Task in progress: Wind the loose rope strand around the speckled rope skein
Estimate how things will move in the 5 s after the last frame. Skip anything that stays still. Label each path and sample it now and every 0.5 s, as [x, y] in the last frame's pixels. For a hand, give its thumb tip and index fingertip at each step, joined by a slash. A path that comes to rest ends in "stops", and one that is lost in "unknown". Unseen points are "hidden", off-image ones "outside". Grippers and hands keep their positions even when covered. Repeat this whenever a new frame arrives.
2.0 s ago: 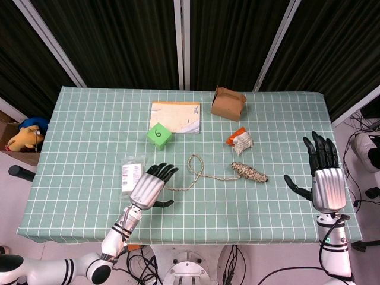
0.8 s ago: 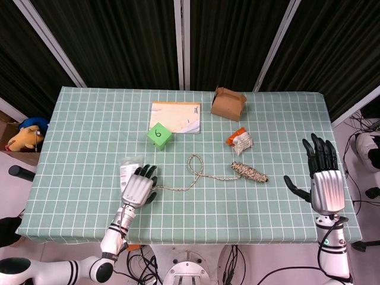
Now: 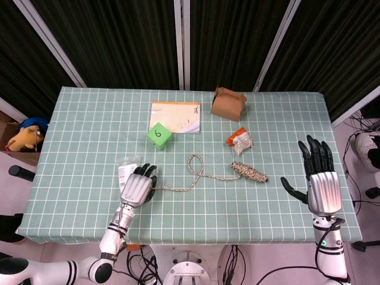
speckled rope skein with loose strand: [248, 172] [248, 172] [248, 172] [248, 172] [248, 172] [247, 172] [246, 172] [247, 167] [249, 150] [239, 137] [217, 132]
left robot hand: [154, 189]/[156, 180] [154, 185]/[155, 179] [153, 185]/[154, 179] [153, 185]/[153, 179] [153, 185]/[154, 179] [154, 185]/[154, 179] [153, 184]/[154, 179] [151, 179]/[152, 174] [143, 158]/[143, 154] [142, 125]/[141, 120] [185, 108]/[185, 102]
right robot hand: [282, 178]/[299, 141] [274, 186]/[283, 149] [259, 188]/[266, 155] [249, 183]/[255, 157] [249, 180]/[252, 164] [249, 179]/[251, 166] [247, 178]/[250, 167] [248, 174]/[250, 163] [249, 159]/[253, 147] [238, 146]/[242, 134] [217, 140]/[220, 128]

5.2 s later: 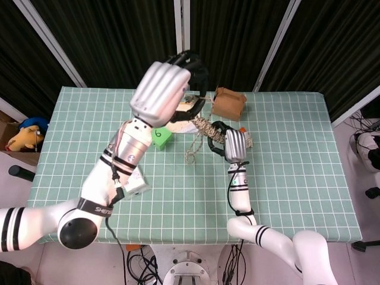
speckled rope skein with loose strand: [208, 130] [189, 148] [186, 164] [196, 165] [217, 158] [241, 150] [256, 144] [264, 138] [261, 127] [244, 122] [216, 129]
left robot hand: [202, 101]/[203, 95] [229, 72]/[229, 64] [202, 56]/[202, 48] [174, 64]/[174, 57] [156, 83]/[155, 77] [141, 99]/[140, 94] [123, 107]/[122, 103] [116, 110]/[115, 106] [134, 110]/[134, 106] [182, 108]/[183, 102] [229, 101]/[230, 95]
right robot hand: [209, 138]/[212, 125] [192, 156]/[192, 143] [189, 171]/[188, 157] [199, 173]/[200, 158] [218, 167]/[222, 152] [240, 161]/[247, 145] [254, 156]/[262, 140] [261, 148]/[270, 135] [258, 136]/[268, 124] [241, 131]/[249, 118] [214, 139]/[220, 123]

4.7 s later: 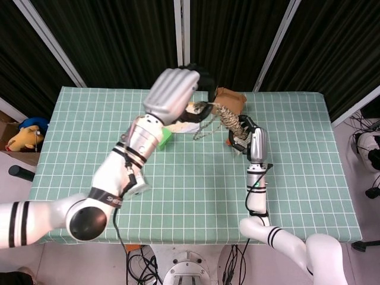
speckled rope skein with loose strand: [232, 122] [203, 136] [184, 146] [184, 153] [212, 148] [238, 142] [249, 138] [245, 134] [231, 127] [209, 125] [190, 135]
left robot hand: [210, 106]/[211, 100] [245, 97]/[247, 90] [225, 78]/[225, 71] [194, 68]/[193, 61] [154, 73]/[153, 67] [142, 88]/[140, 83] [132, 104]/[131, 100] [158, 126]/[158, 122] [198, 142]/[199, 137] [238, 144]/[239, 139] [251, 119]/[253, 114]
right robot hand: [230, 131]/[237, 118] [200, 146]/[204, 128] [183, 157]/[185, 138] [187, 166]/[190, 146] [212, 162]/[217, 141] [237, 154]/[243, 136] [249, 148]/[255, 133] [244, 144]/[250, 130] [230, 137]/[234, 123] [212, 137]/[215, 120] [197, 148]/[199, 130]

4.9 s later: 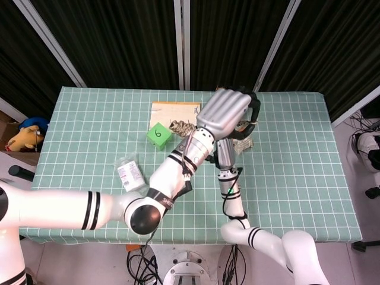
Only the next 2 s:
speckled rope skein with loose strand: [192, 132] [185, 143] [193, 151] [207, 149] [215, 145]
left robot hand: [252, 125]/[254, 121] [248, 103]/[248, 97] [204, 84]/[203, 78] [176, 90]/[173, 85] [164, 96]/[162, 92]
right robot hand: [199, 145]/[201, 127] [191, 156]/[194, 137] [197, 162]/[200, 143] [210, 160]/[213, 142] [217, 155]/[219, 140]

